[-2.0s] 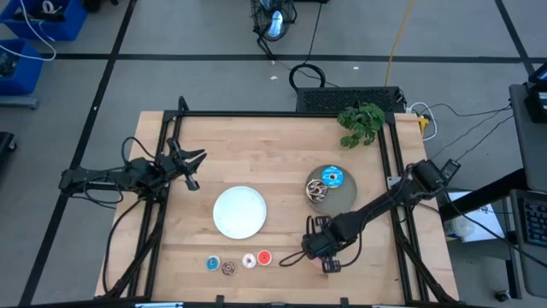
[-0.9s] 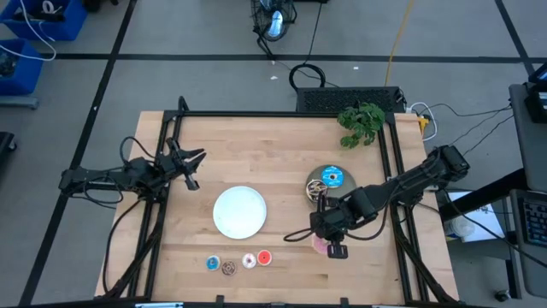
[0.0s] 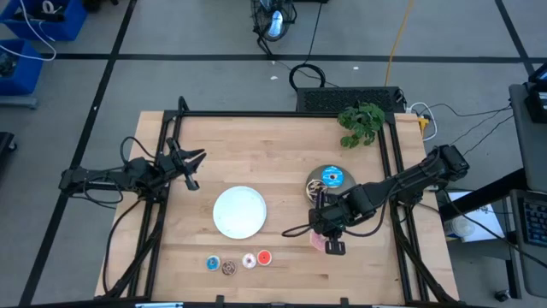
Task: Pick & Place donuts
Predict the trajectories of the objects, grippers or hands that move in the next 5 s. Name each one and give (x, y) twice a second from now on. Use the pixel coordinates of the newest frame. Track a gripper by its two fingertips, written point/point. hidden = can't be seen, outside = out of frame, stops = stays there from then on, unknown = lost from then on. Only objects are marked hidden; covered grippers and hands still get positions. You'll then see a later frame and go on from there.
large pink donut: (321, 240) (324, 205) (332, 201) (339, 197) stops
robot's right gripper: (321, 233)/(321, 232) (326, 201)/(326, 200) (338, 190)/(338, 189) (339, 194)/(339, 194) (342, 195)/(342, 193) (338, 194)/(341, 183) (345, 196)/(348, 181) (333, 190)/(335, 178) (322, 195)/(322, 194) (331, 185)/(331, 185) (332, 197)/(332, 197)

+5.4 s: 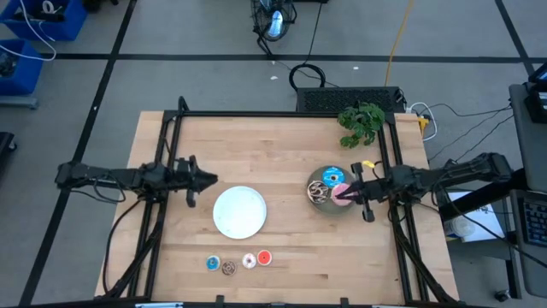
robot's left gripper: (219, 177)/(219, 180) (220, 184)/(220, 187) (222, 193)/(222, 197) (225, 222)/(225, 226) (213, 246)/(213, 260) (210, 250)/(214, 274) (216, 251)/(218, 275) (215, 252)/(217, 275) (214, 252)/(216, 275) (213, 255)/(215, 272) (214, 257)/(215, 268)
robot's right gripper: (338, 195)/(338, 195) (347, 188)/(347, 188) (344, 186)/(344, 186) stops

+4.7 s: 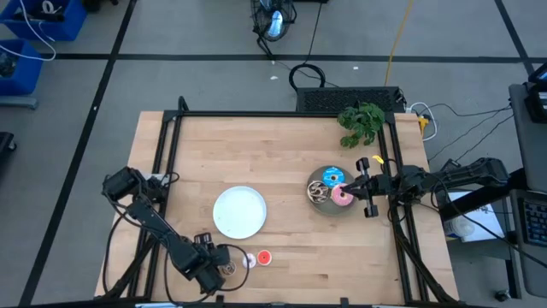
robot's left gripper: (213, 257)/(215, 271) (213, 255)/(215, 266) (216, 232)/(218, 244) (233, 207)/(236, 219) (249, 188)/(251, 199) (240, 194)/(243, 204) (241, 197)/(244, 207) (241, 194)/(243, 210) (245, 194)/(248, 214) (244, 230)/(244, 244) (239, 248)/(239, 254)

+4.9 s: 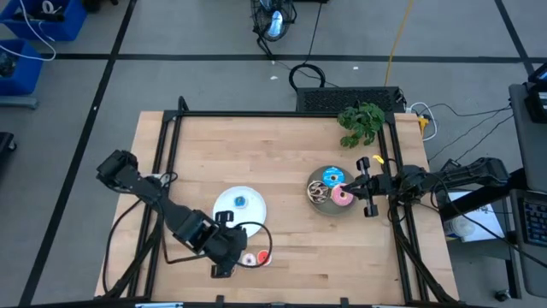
robot's left gripper: (238, 244)/(237, 252) (238, 266)/(237, 275) (236, 260)/(235, 284) (233, 259)/(231, 281) (231, 257)/(229, 279) (230, 258)/(229, 279) (230, 261)/(230, 274) (232, 254)/(232, 268) (225, 221)/(226, 235) (230, 211)/(231, 225) (227, 213)/(229, 225)

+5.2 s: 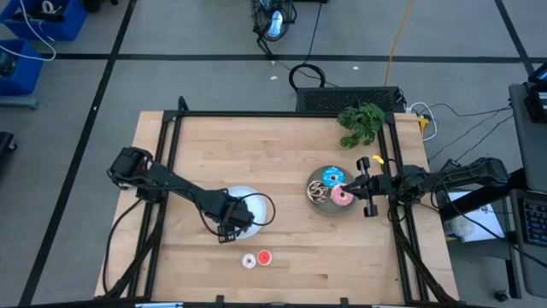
robot's left gripper: (226, 212)/(228, 225) (225, 209)/(228, 229) (238, 209)/(242, 231) (242, 223)/(243, 228) (241, 222)/(241, 223) (252, 223)/(252, 223) (257, 256)/(257, 257) (254, 254)/(252, 270) (253, 253)/(249, 273) (253, 252)/(250, 272) (252, 257)/(250, 268)

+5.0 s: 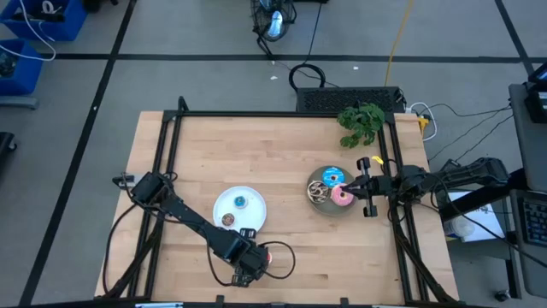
robot's left gripper: (252, 257)/(250, 268) (250, 244)/(248, 259) (253, 227)/(250, 239) (246, 217)/(245, 227) (245, 214)/(245, 223) (251, 214)/(250, 224) (250, 212)/(249, 228) (258, 210)/(257, 227) (265, 228)/(265, 239) (264, 247)/(264, 247) (269, 244)/(269, 245)

